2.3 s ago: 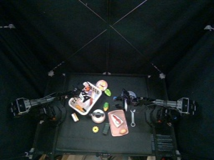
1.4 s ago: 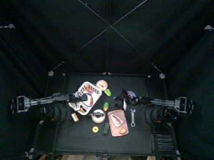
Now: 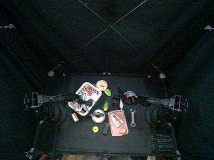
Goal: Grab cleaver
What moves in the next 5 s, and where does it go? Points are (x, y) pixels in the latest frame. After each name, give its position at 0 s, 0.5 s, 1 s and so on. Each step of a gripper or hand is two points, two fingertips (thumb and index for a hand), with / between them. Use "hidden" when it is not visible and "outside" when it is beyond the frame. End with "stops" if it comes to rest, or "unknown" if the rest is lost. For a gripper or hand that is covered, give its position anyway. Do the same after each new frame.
left robot hand: (80, 112)/(86, 111) (77, 112)/(84, 112) (76, 112)/(83, 112) (77, 109)/(84, 109) (76, 106)/(83, 106) (77, 106)/(84, 106) (78, 107)/(85, 106) (78, 110)/(85, 108) (77, 112)/(85, 109) stops
right robot hand: (114, 106)/(112, 99) (114, 106)/(112, 99) (114, 106)/(112, 99) (114, 105)/(112, 99) (115, 104)/(113, 99) (116, 102)/(114, 98) stops
robot's left gripper: (86, 103)/(84, 110) (84, 104)/(83, 111) (86, 105)/(85, 112) (84, 103)/(86, 109) (81, 104)/(86, 106) (81, 104)/(87, 105) (82, 104)/(88, 105) (81, 109)/(88, 108) (81, 111)/(88, 110) stops
robot's right gripper: (110, 105)/(111, 99) (110, 105)/(111, 99) (110, 105)/(111, 99) (110, 105)/(111, 99) (111, 101)/(112, 95) (112, 100)/(114, 94) stops

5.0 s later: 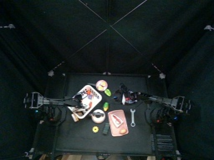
robot's left gripper: (82, 111)/(89, 110) (82, 111)/(88, 110) (82, 111)/(88, 110) (82, 112)/(88, 111) (81, 111)/(88, 111) (82, 110)/(89, 110) (83, 110)/(88, 110) (84, 108)/(88, 108) (82, 107)/(87, 107) (82, 109)/(89, 110) (82, 109)/(88, 110)

